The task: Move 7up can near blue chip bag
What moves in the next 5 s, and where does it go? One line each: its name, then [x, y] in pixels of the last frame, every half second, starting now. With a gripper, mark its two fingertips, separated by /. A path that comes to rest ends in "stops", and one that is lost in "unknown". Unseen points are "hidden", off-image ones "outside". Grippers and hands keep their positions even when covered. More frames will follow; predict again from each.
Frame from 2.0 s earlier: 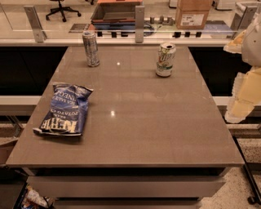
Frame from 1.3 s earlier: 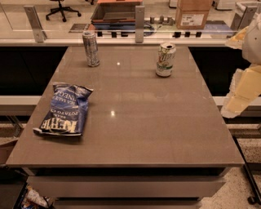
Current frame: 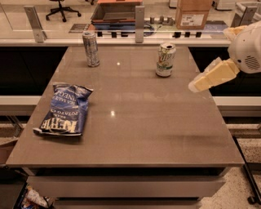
robot gripper with yellow fingers: [191, 87]/[225, 31] [186, 87]/[225, 39] [184, 86]/[224, 41] [181, 84]/[221, 41] [175, 78]/[213, 42] [171, 74]/[207, 44] [170, 71]/[204, 44] [168, 68]/[199, 45] [166, 65]/[195, 44] [160, 62]/[187, 43] [155, 60]/[177, 44]

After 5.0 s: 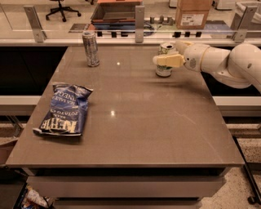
white and green 7up can: [166, 60] [165, 59] [164, 59] [162, 59] [158, 59] [153, 60] [145, 64] [133, 72] [121, 80] [114, 86] [106, 92]
robot gripper with yellow fingers: [155, 60]/[177, 44] [155, 58]/[173, 45] [155, 56]/[169, 46] [154, 55]/[165, 46] [149, 56]/[160, 45] [144, 57]/[156, 44] [136, 62]/[148, 48] [123, 70]/[135, 55] [109, 78]/[123, 62] [102, 85]/[115, 67] [94, 92]/[107, 73]

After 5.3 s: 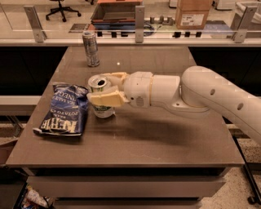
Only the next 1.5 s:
white and green 7up can: [102, 96] [100, 99] [99, 100] [97, 99]
robot gripper with yellow fingers: [89, 97]/[102, 77] [87, 100]/[100, 80] [86, 101]/[99, 81] [84, 100]/[97, 80]

